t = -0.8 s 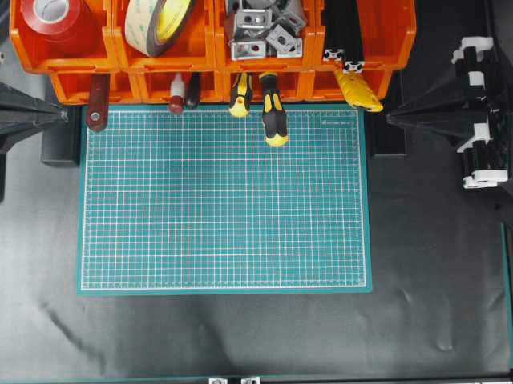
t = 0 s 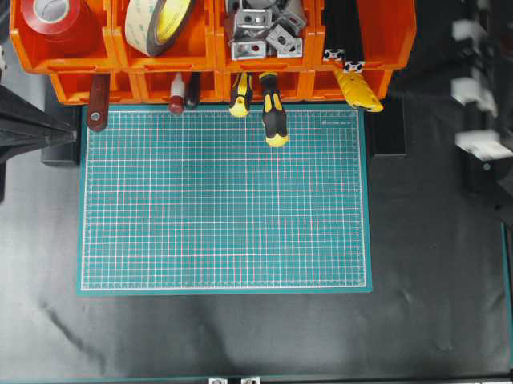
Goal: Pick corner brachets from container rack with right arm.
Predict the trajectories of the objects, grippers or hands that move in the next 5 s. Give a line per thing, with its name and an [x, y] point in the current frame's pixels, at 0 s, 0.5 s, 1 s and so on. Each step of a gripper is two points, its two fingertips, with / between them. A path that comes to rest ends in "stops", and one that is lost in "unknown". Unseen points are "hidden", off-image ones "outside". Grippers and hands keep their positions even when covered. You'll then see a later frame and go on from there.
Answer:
metal corner bracket: [253, 19] [253, 19] [253, 19] [253, 19] [249, 22] [279, 60] [318, 108] [356, 155] [325, 181] [271, 201] [232, 212]
metal corner bracket: [249, 31] [249, 31] [249, 31] [249, 31] [248, 31] [279, 71] [319, 122] [359, 173] [329, 195] [278, 209] [243, 216]
robot's left gripper: [69, 122]/[68, 128] [68, 123]/[67, 130] [66, 125]/[65, 131] [66, 126]/[65, 133] [66, 127]/[65, 133] [65, 126]/[64, 132] [62, 127]/[61, 134] [42, 122]/[41, 129] [41, 122]/[40, 129] stops
robot's right gripper: [389, 89]/[389, 79] [306, 20]/outside [250, 33]/outside [250, 25]/outside [251, 21]/outside [252, 16]/outside [282, 10]/outside [366, 153]/[362, 134] [322, 226]/[316, 212] [259, 227]/[252, 218] [242, 228]/[235, 219]

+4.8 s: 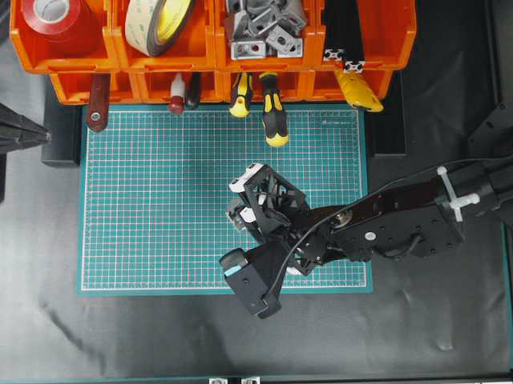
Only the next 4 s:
metal corner bracket: [237, 214] [224, 209] [211, 204] [198, 198] stops
metal corner bracket: [245, 218] [238, 214] [231, 211] [224, 207] stops
robot's left gripper: [37, 121]/[36, 128] [37, 121]/[36, 128] [34, 120]/[32, 127] [26, 118]/[24, 125] [25, 121]/[24, 128] [22, 120]/[20, 127] [22, 120]/[21, 127] [16, 118]/[15, 125] [15, 117]/[13, 125]
robot's right gripper: [244, 226]/[237, 217] [245, 235]/[229, 213] [258, 251]/[240, 207] [297, 281]/[283, 222] [406, 221]/[392, 157] [440, 190]/[429, 125] [437, 185]/[427, 121] [435, 185]/[426, 121] [433, 180]/[425, 116]

